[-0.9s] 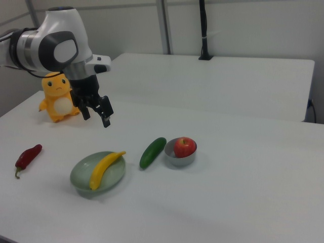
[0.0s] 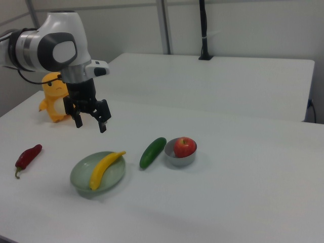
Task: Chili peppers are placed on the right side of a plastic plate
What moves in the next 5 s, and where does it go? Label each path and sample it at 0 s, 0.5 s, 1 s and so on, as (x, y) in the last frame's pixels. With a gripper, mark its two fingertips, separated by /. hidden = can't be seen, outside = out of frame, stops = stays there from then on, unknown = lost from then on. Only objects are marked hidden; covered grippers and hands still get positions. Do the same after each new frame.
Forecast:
red chili pepper: (28, 157) (28, 157) (28, 157) (28, 157) (29, 157) (29, 157) (31, 157) (55, 150) (79, 143) (102, 136) (110, 130)
gripper: (102, 131)/(80, 127) (80, 125)/(60, 120) (54, 127)/(37, 121) (28, 133)/(10, 128) (28, 152)/(12, 148) (33, 157)/(22, 156) (32, 156)/(26, 155) (54, 141)/(49, 140) (87, 135)/(82, 134) (105, 135)/(100, 134) (115, 129)/(109, 127)

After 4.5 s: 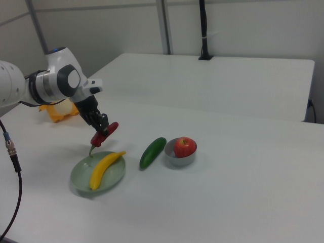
red chili pepper: (104, 135) (110, 129) (117, 123) (119, 138) (120, 159) (120, 177) (120, 189) stops
gripper: (106, 135)/(101, 134) (115, 128)/(110, 126) (120, 122)/(114, 120) (122, 133)/(115, 132) (126, 159)/(118, 159) (123, 174)/(115, 174) (128, 179)/(111, 178) (131, 168)/(109, 168) (124, 129)/(106, 123) (111, 118)/(94, 111) (103, 119)/(86, 112)

